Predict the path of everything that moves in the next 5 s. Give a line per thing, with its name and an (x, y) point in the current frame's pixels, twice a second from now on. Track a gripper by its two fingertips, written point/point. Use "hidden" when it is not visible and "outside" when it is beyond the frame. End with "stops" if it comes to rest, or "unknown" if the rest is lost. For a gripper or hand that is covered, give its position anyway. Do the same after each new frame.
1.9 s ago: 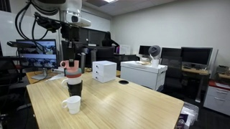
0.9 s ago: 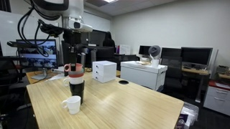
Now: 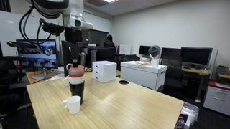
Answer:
gripper: (76, 68)/(77, 64) (79, 63)/(81, 59) (78, 67)/(82, 62) (68, 76)/(74, 69) (56, 92)/(65, 81) (51, 103)/(61, 89) (53, 109)/(63, 94) (57, 113)/(65, 99) (62, 115)/(68, 101) (70, 113)/(75, 100) (71, 115)/(75, 101)

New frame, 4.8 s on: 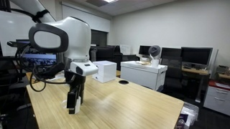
white mug: (73, 105) (73, 105) (74, 105) (73, 106) (73, 101) (75, 82) (76, 71) (79, 60) (82, 55) (82, 54) (81, 59)
gripper: (72, 113)/(76, 100) (70, 117)/(74, 103) (72, 115)/(74, 108) (73, 112)/(74, 111) (72, 108)/(72, 107) (76, 86)/(76, 85) (76, 73)/(76, 72) (81, 62)/(80, 62) (85, 54)/(84, 54) (85, 54)/(84, 54) (83, 59)/(83, 59)

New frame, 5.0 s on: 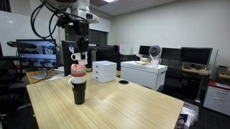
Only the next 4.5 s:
white mug: (81, 59) (79, 59) (78, 59) (78, 59) (76, 59) (75, 60) (77, 63) stops
gripper: (83, 59)/(83, 59) (81, 60)/(81, 60) (80, 60)/(80, 60) (80, 59)/(80, 59) (77, 60)/(77, 60) (75, 61)/(75, 61) (78, 65)/(78, 65) (78, 65)/(77, 64) (79, 60)/(78, 59) (79, 51)/(78, 51)

